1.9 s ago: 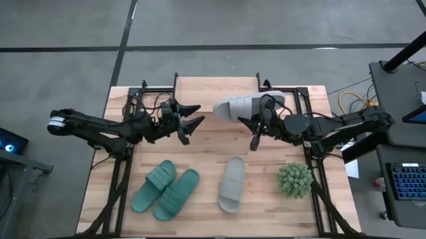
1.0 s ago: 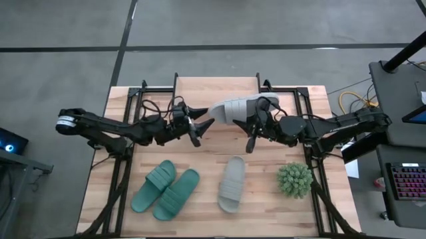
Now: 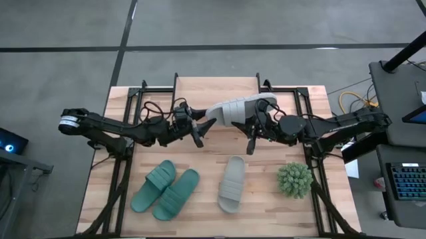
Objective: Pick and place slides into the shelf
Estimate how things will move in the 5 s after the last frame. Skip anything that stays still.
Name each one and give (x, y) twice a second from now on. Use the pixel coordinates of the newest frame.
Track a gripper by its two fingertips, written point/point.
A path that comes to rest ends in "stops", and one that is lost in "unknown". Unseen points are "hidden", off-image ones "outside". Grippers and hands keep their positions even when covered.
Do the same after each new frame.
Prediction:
light grey slide sandal: (241, 110) (240, 110) (240, 110) (240, 110) (239, 109) (237, 106) (234, 101) (224, 93) (213, 86) (210, 89) (212, 95)
robot's left gripper: (213, 110)/(216, 118) (215, 115)/(215, 116) (215, 115)/(215, 116) (213, 112)/(213, 113) (212, 111)/(212, 111) (211, 110)/(211, 110) (209, 106)/(209, 107) (197, 97)/(198, 98) (185, 92)/(186, 93) (183, 94)/(183, 95) (184, 98)/(185, 98)
robot's right gripper: (232, 123)/(232, 122) (232, 124)/(232, 124) (232, 124)/(232, 124) (232, 124)/(232, 124) (232, 124)/(233, 121) (233, 125)/(235, 117) (241, 121)/(244, 113) (250, 113)/(254, 105) (265, 97)/(269, 92) (263, 98)/(268, 93) (268, 93)/(274, 89)

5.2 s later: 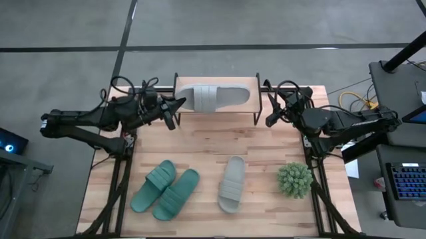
light grey slide sandal: (212, 98) (216, 109) (218, 120) (220, 125) (224, 128) (225, 125) (227, 121) (228, 115) stops
robot's left gripper: (185, 97)/(186, 98) (190, 105)/(191, 106) (193, 111)/(194, 112) (198, 116)/(199, 116) (203, 119)/(203, 119) (204, 117)/(204, 117) (204, 107)/(204, 107) (205, 102)/(205, 102) stops
robot's right gripper: (268, 94)/(274, 90) (268, 94)/(274, 90) (268, 95)/(273, 91) (260, 104)/(264, 98) (253, 116)/(256, 109) (253, 118)/(255, 111) (258, 121)/(259, 115) (262, 126)/(265, 120) (259, 129)/(263, 121) (256, 129)/(259, 122) (251, 130)/(255, 123)

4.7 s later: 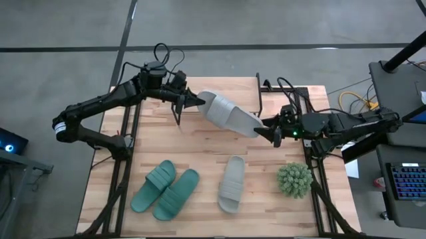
light grey slide sandal: (230, 114) (230, 114) (230, 114) (230, 114) (230, 114) (230, 112) (231, 109) (234, 102) (235, 91) (231, 87) (225, 89)
robot's left gripper: (205, 101)/(205, 101) (205, 101)/(205, 102) (205, 101)/(205, 101) (206, 101)/(206, 102) (206, 101)/(206, 102) (206, 97)/(206, 99) (202, 80)/(205, 86) (182, 60)/(188, 68) (175, 63)/(180, 73) (173, 66)/(178, 77) (177, 81)/(181, 92)
robot's right gripper: (254, 129)/(258, 122) (249, 130)/(252, 122) (247, 129)/(250, 123) (248, 127)/(250, 123) (249, 125)/(249, 124) (249, 125)/(249, 124) (250, 122)/(251, 121) (254, 114)/(255, 113) (255, 106)/(255, 107) (239, 107)/(239, 108) (229, 111)/(230, 112)

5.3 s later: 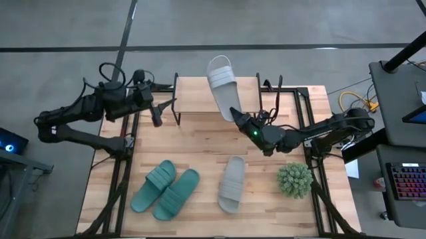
light grey slide sandal: (224, 88) (221, 89) (216, 92) (211, 97) (209, 99) (208, 99) (208, 99) (209, 99) (209, 98) (208, 98) (205, 95)
robot's left gripper: (173, 87)/(177, 98) (182, 97)/(188, 108) (195, 98)/(201, 108) (197, 97)/(204, 106) (201, 97)/(206, 106) (199, 92)/(204, 100) (197, 90)/(202, 97) (198, 90)/(201, 94) (200, 92)/(200, 92) (200, 91)/(200, 91) (198, 88)/(198, 88)
robot's right gripper: (231, 108)/(231, 109) (229, 108)/(229, 109) (226, 111)/(226, 112) (222, 117)/(223, 117) (222, 117)/(222, 117) (221, 118)/(222, 118) stops

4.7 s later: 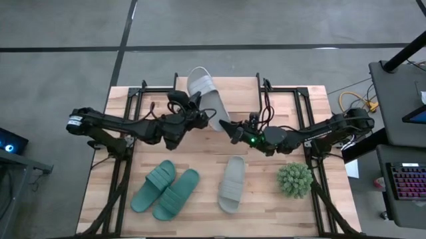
light grey slide sandal: (208, 98) (204, 94) (201, 91) (200, 105) (197, 108) (196, 104) (196, 100) (195, 96) (192, 93) (188, 90) (186, 89)
robot's left gripper: (199, 90)/(199, 90) (197, 86)/(197, 86) (193, 81)/(193, 81) (195, 95)/(195, 95) (193, 96)/(193, 96) (193, 89)/(193, 89) (189, 83)/(189, 83) (194, 85)/(194, 85) (190, 81)/(190, 81) (186, 82)/(186, 82) (186, 79)/(186, 79)
robot's right gripper: (220, 121)/(221, 120) (220, 120)/(222, 118) (225, 114)/(227, 113) (229, 111)/(231, 109) (229, 111)/(231, 109) (228, 111)/(231, 109) (228, 111)/(231, 109) (229, 110)/(232, 108) stops

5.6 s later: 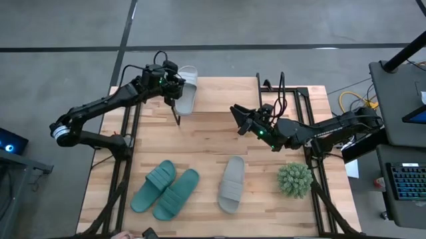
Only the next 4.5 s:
robot's left gripper: (185, 80)/(185, 80) (185, 78)/(185, 78) (186, 81)/(186, 81) (186, 82)/(186, 82) (186, 79)/(186, 84) (184, 81)/(184, 86) (181, 80)/(181, 86) (173, 77)/(176, 83) (174, 82)/(176, 88) (176, 93)/(178, 99)

